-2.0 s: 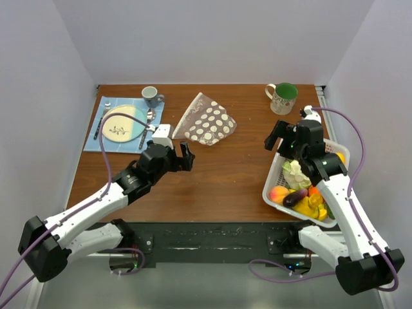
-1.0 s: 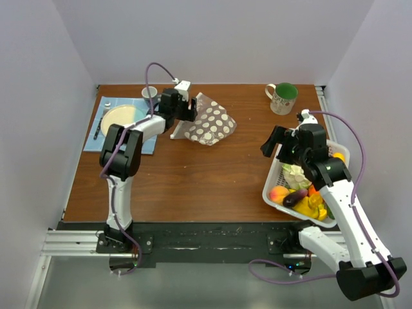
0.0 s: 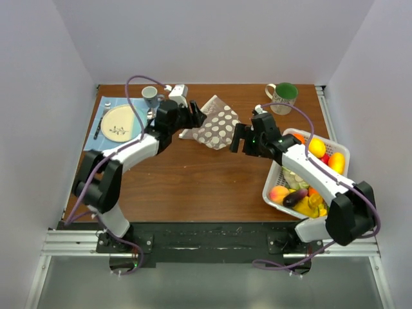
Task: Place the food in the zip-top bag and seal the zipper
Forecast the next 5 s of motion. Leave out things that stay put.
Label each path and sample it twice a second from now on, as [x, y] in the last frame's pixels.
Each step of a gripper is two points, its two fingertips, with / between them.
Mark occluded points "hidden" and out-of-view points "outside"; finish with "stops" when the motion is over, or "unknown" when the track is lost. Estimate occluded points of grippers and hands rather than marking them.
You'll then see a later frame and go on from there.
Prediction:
clear polka-dot zip-top bag: [212, 125] [211, 125] [213, 122] [219, 124] [214, 137] [206, 146] [201, 149] [199, 147] [200, 147] stops
robot's left gripper: [194, 116]/[205, 116] [185, 110]/[197, 111] [178, 116]/[189, 116] [176, 128]/[183, 126] [170, 130]/[173, 127] [173, 132]/[176, 129] [176, 136]/[178, 133] [175, 141]/[178, 138] stops
robot's right gripper: [231, 148]/[251, 152] [219, 138]/[237, 144] [222, 136]/[224, 137] [234, 134]/[234, 134] [232, 152]/[232, 152] [224, 162]/[224, 162] [218, 165]/[218, 165] [217, 163]/[217, 163] stops

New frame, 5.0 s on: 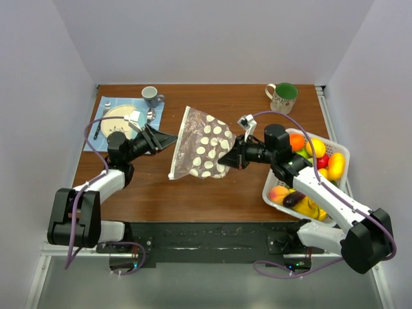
clear polka-dot zip-top bag: [202, 145] [196, 142] [167, 129] [172, 148] [178, 149] [178, 149] [189, 151] [195, 152] [198, 152] [200, 152] [201, 150]
robot's left gripper: [176, 140]/[178, 137] [177, 137]/[177, 137] [172, 126]/[172, 126] [180, 143]/[180, 143] [187, 142]/[187, 142] [187, 141]/[187, 141] [181, 137]/[181, 137] [201, 139]/[201, 139] [206, 140]/[206, 140] stops
robot's right gripper: [218, 161]/[218, 161] [218, 160]/[224, 158] [204, 137]/[216, 136] [198, 144]/[208, 145] [194, 144]/[205, 145] [198, 146]/[200, 146] [220, 145]/[222, 145] [244, 128]/[263, 130] [315, 131]/[333, 147] [309, 137]/[324, 153] [309, 142]/[321, 154]

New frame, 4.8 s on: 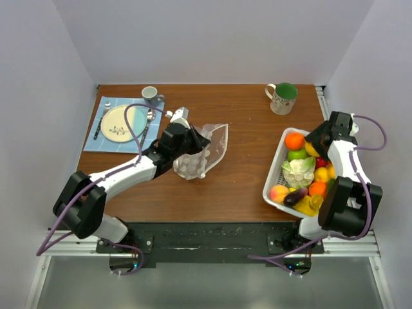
clear polka-dot zip-top bag: [201, 151] [202, 149] [206, 147] [206, 148] [207, 148] [210, 147] [220, 148] stops
yellow lemon: [314, 147] [317, 145] [291, 135] [224, 144] [212, 148] [206, 150] [215, 155] stops
orange: [295, 141] [295, 141] [295, 141] [295, 141] [295, 141] [295, 141] [295, 141] [295, 141] [294, 142] [295, 140] [270, 134]
robot's left gripper: [209, 141]/[209, 141] [210, 139]/[210, 139] [211, 137]/[211, 137] [215, 138]/[215, 138] [217, 135]/[217, 135] [219, 133]/[219, 133] [222, 135]/[222, 135] stops
robot's right gripper: [309, 142]/[320, 154] [313, 139]/[326, 151] [283, 131]/[298, 140] [218, 142]/[233, 146] [216, 137]/[234, 142] [219, 135]/[239, 140] [270, 118]/[292, 129] [288, 134]/[307, 147] [290, 134]/[303, 146] [294, 134]/[303, 142] [275, 128]/[286, 134]

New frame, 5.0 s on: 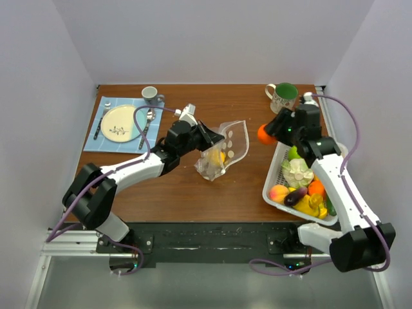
yellow lemon: [218, 157] [216, 158] [213, 160] [214, 160] [215, 160] [215, 160] [215, 160] [215, 160] [216, 160] [216, 161] [220, 166]
orange: [267, 134] [236, 144] [228, 154] [228, 154] [229, 154] [229, 153] [229, 153] [229, 153] [231, 152] [228, 150] [226, 152]
yellow-orange mango: hidden [335, 164] [335, 164] [335, 164] [334, 164] [331, 161] [328, 158] [318, 154] [276, 146] [243, 140] [239, 141]
robot's left gripper: [223, 137]/[223, 137] [226, 138]/[226, 138] [227, 138]/[227, 138] [230, 139]/[230, 139] [231, 137]/[231, 137] [232, 137]/[232, 137] [232, 137]/[232, 137] [232, 137]/[232, 137] [233, 137]/[233, 137] [234, 137]/[234, 137] [232, 133]/[232, 133]
robot's right gripper: [267, 128]/[277, 134] [232, 137]/[246, 141] [261, 127]/[283, 136] [330, 144]/[350, 159] [332, 152]/[350, 168] [330, 155]/[342, 168] [329, 154]/[336, 162] [319, 148]/[327, 155] [277, 138]/[285, 143] [237, 134]/[246, 138] [231, 127]/[248, 134]

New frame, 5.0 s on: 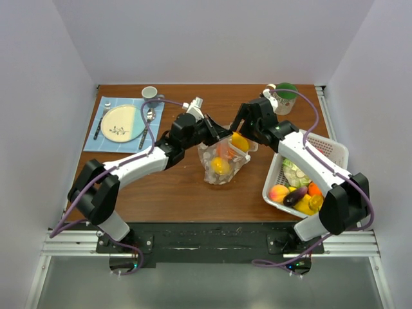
clear polka-dot zip-top bag: [225, 154] [228, 147] [226, 147] [222, 146] [219, 147] [220, 156] [223, 159] [222, 157] [215, 152] [224, 155] [219, 156]
yellow lemon: [220, 166] [218, 159] [216, 161] [220, 163] [217, 168] [228, 178] [220, 181] [220, 180] [197, 166] [215, 178] [208, 175]
orange: [226, 152] [228, 146] [226, 148] [224, 149] [219, 153] [228, 162] [226, 169] [226, 168] [209, 156] [224, 167] [220, 166]
yellow-orange mango: [239, 141] [239, 138] [236, 138] [229, 138] [223, 139] [224, 153] [220, 160] [221, 158] [209, 146] [219, 158] [217, 156]
robot's left gripper: [232, 133]/[232, 133] [228, 129]/[228, 129] [227, 128]/[227, 128] [217, 134]/[217, 134] [204, 144]/[204, 144] [196, 150]/[196, 150] [204, 145]/[204, 145] [209, 143]/[209, 143] [211, 136]/[211, 136] [210, 139]/[210, 139] [213, 141]/[213, 141]
robot's right gripper: [231, 127]/[248, 134] [246, 127]/[260, 132] [249, 143]/[260, 147] [244, 141]/[244, 141] [232, 133]/[232, 133] [234, 138]/[234, 138] [251, 149]/[274, 152] [280, 177]/[304, 186] [281, 188]/[301, 200] [287, 195]/[295, 201] [283, 174]/[292, 179]

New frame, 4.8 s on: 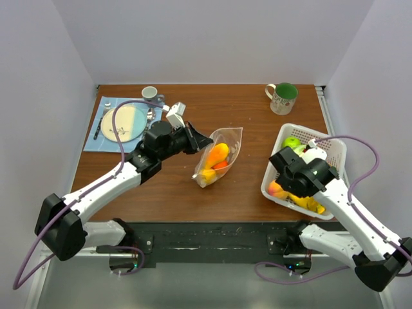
clear polka-dot zip-top bag: [219, 156] [219, 156] [221, 155] [221, 153] [221, 152] [222, 152] [223, 150] stops
yellow lemon: [208, 175] [208, 175] [209, 174] [211, 173] [212, 172] [214, 169] stops
purple eggplant: hidden [274, 156] [259, 147] [245, 145] [236, 145] [231, 141] [231, 144] [231, 149] stops
robot's left gripper: [212, 140]/[212, 140] [214, 141]/[214, 141] [215, 140]/[215, 140] [219, 135]/[219, 135] [219, 134]/[219, 134] [220, 134]/[220, 134] [220, 134]/[220, 134] [218, 131]/[218, 131] [217, 131]/[217, 131] [220, 131]/[220, 131] [220, 133]/[220, 133]
robot's right gripper: [284, 181]/[293, 187] [277, 168]/[287, 173] [252, 150]/[261, 154] [244, 151]/[252, 155] [226, 146]/[234, 150] [227, 142]/[236, 146] [223, 140]/[237, 146] [224, 137]/[245, 144] [282, 155]/[307, 165] [316, 170]/[335, 184] [318, 170]/[334, 185]

